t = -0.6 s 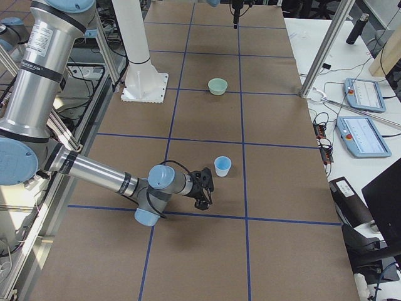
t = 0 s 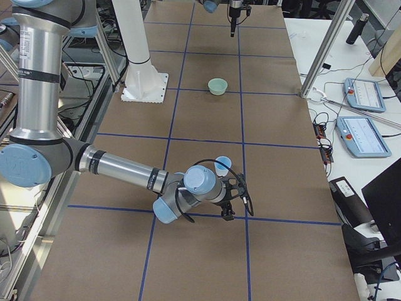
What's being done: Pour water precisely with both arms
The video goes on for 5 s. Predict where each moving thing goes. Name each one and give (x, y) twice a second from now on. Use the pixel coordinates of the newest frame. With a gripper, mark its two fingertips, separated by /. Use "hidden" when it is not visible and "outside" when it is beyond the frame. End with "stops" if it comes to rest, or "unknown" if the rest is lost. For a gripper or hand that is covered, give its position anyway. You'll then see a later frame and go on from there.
light green bowl: (217, 87) (217, 87) (217, 87) (217, 87) (218, 86) (222, 73) (226, 60) (228, 46) (222, 39) stops
robot's left gripper: (232, 32)/(231, 38) (222, 55)/(222, 61) (217, 70)/(216, 77) (217, 75)/(216, 81) (217, 77)/(217, 83) (217, 81)/(217, 81) (225, 66)/(225, 66) (227, 42)/(227, 42) (221, 32)/(221, 32) (219, 32)/(219, 32) (222, 29)/(222, 32)
robot's right gripper: (229, 191)/(233, 213) (239, 187)/(245, 209) (240, 182)/(249, 203) (239, 180)/(249, 201) (238, 180)/(248, 201) (237, 179)/(247, 200) (235, 178)/(245, 199) (233, 168)/(242, 189) (231, 166)/(240, 187) (227, 167)/(235, 188) (227, 167)/(235, 187)

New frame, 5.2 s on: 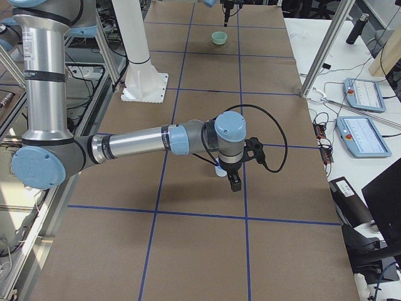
robot's left gripper: (225, 23)/(225, 27) (233, 5)/(231, 10) outside/(230, 2) stops
robot's right gripper: (227, 167)/(234, 188) (228, 170)/(234, 190) (226, 170)/(231, 190) (224, 172)/(230, 192) (224, 173)/(229, 192) (224, 173)/(229, 192) (224, 173)/(229, 193) stops

